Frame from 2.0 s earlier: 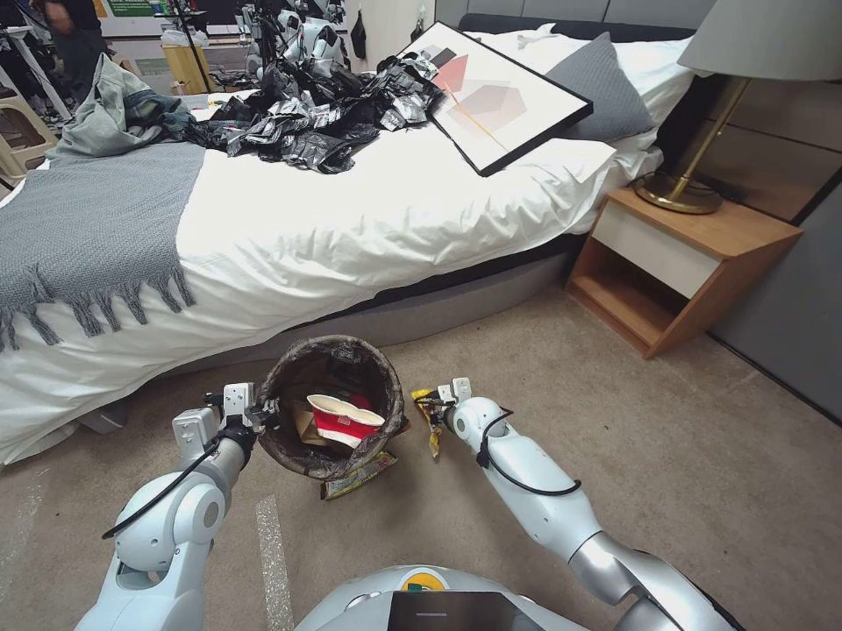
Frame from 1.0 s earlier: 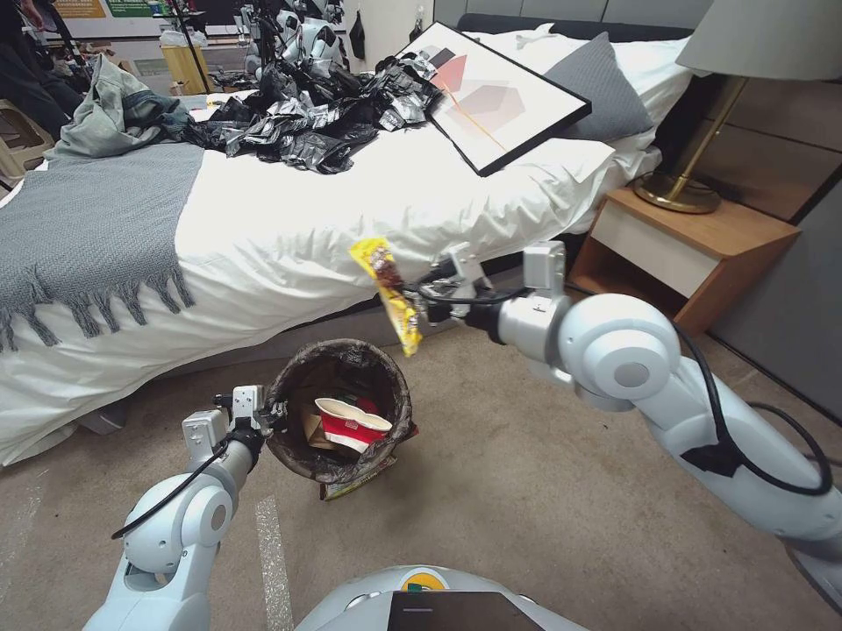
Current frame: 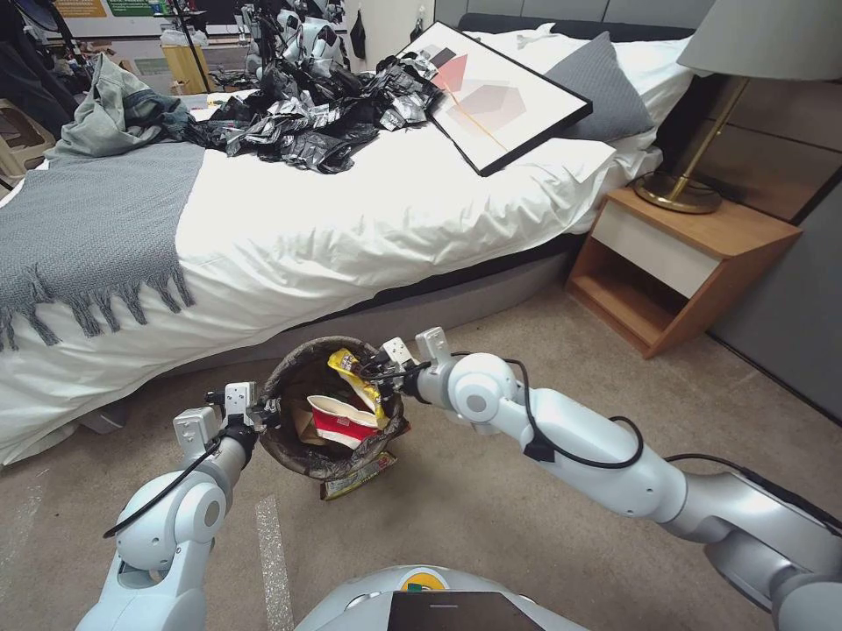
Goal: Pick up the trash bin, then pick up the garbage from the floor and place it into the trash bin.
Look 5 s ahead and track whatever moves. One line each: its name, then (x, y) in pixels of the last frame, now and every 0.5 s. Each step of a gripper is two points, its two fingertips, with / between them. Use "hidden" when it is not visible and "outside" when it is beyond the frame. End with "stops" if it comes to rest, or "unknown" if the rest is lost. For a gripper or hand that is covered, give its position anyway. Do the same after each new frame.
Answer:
gold foil snack wrapper: (358, 475) (358, 475) (358, 475) (358, 475) (358, 475) (358, 475) (358, 475) (359, 474) (367, 471) (378, 468) (389, 466)
robot's right gripper: (363, 376)/(363, 376) (352, 365)/(340, 372) (357, 333)/(319, 354) (470, 265)/(423, 278) (523, 319)/(476, 329) (517, 328)/(471, 335) (514, 327)/(468, 335) (512, 325)/(467, 335) (510, 328)/(466, 338) stops

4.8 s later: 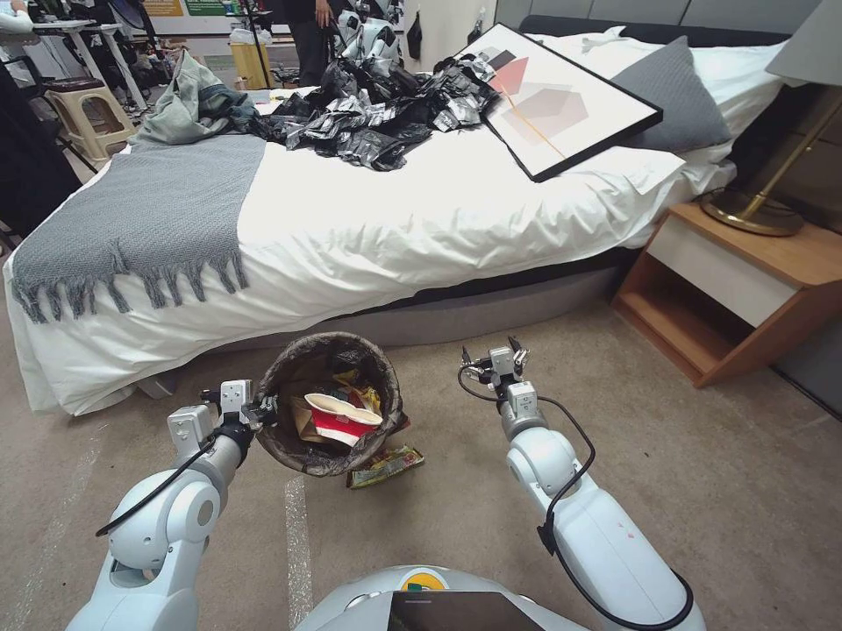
gold foil snack wrapper: (385, 467) (395, 465) (410, 464) (433, 465) (451, 467) (457, 468) (455, 468) (452, 469) (450, 469) (454, 464) (455, 460)
robot's right gripper: (508, 334)/(464, 344) (512, 336)/(468, 343) (522, 344)/(477, 349) (523, 346)/(478, 352) (513, 348)/(469, 357) (497, 401)/(461, 413) (492, 426)/(457, 438) (484, 446)/(450, 463) (474, 460)/(441, 477) (468, 460)/(448, 470) (464, 456)/(460, 458)

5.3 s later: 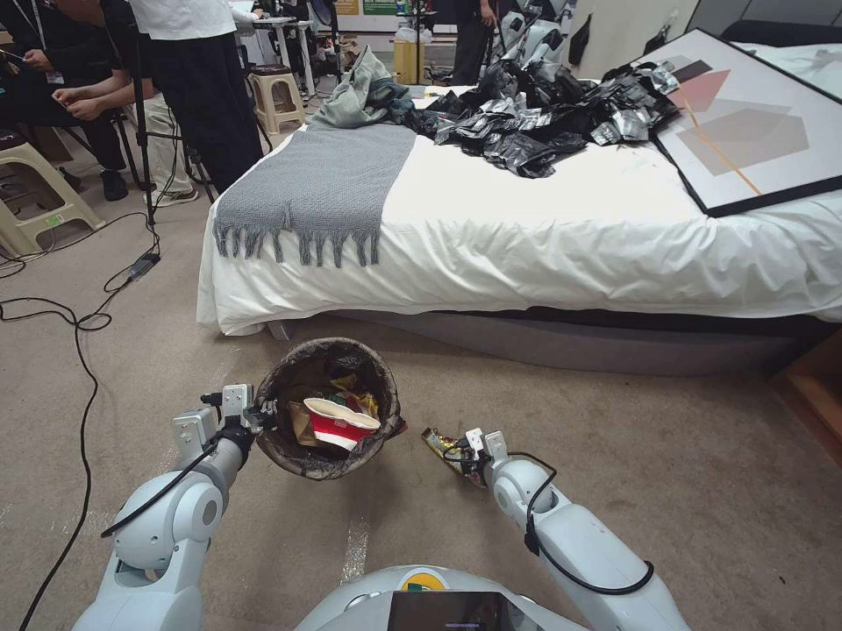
gold foil snack wrapper: (455, 457) (471, 390) (437, 335) (382, 347) (359, 388) (346, 398) (358, 401) stops
robot's right gripper: (463, 453)/(463, 453) (467, 433)/(467, 433) (462, 326)/(462, 326) (399, 338)/(399, 338) (369, 379)/(369, 379) (356, 385)/(351, 389) (385, 336)/(357, 352) (499, 278)/(451, 292) (614, 337)/(558, 335) (623, 362)/(568, 356) (620, 372)/(565, 365)

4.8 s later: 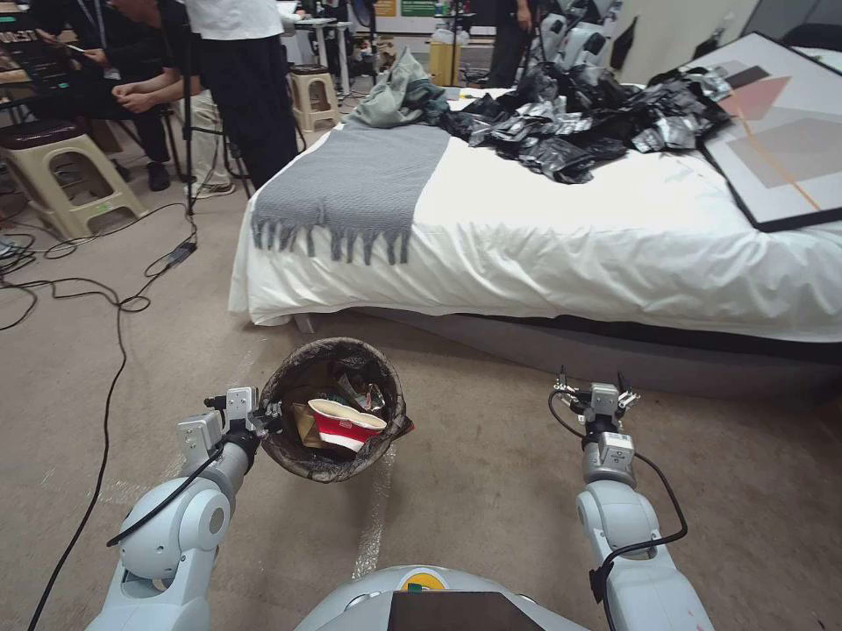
trash bin with dark liner: (333, 411) (333, 413) (333, 412) (334, 412) (334, 410) (343, 421) (353, 434) (354, 439) (355, 435) (360, 430) (360, 430)
gold foil snack wrapper: (359, 394) (359, 395) (360, 395) (360, 395) (360, 393) (370, 405) (381, 420) (379, 425) (380, 418) (385, 409) (385, 409)
robot's left gripper: (283, 390)/(283, 390) (282, 390)/(282, 390) (282, 391)/(282, 391) (282, 391)/(282, 391) (284, 387)/(284, 387) (285, 402)/(286, 402) (308, 420)/(308, 420) (310, 433)/(310, 433) (301, 430)/(310, 427) (266, 366)/(307, 362) (221, 353)/(281, 351)
robot's right gripper: (621, 371)/(566, 364) (617, 374)/(563, 368) (613, 372)/(559, 366) (608, 373)/(554, 368) (604, 373)/(551, 368) (605, 377)/(552, 372) (601, 381)/(549, 376) stops

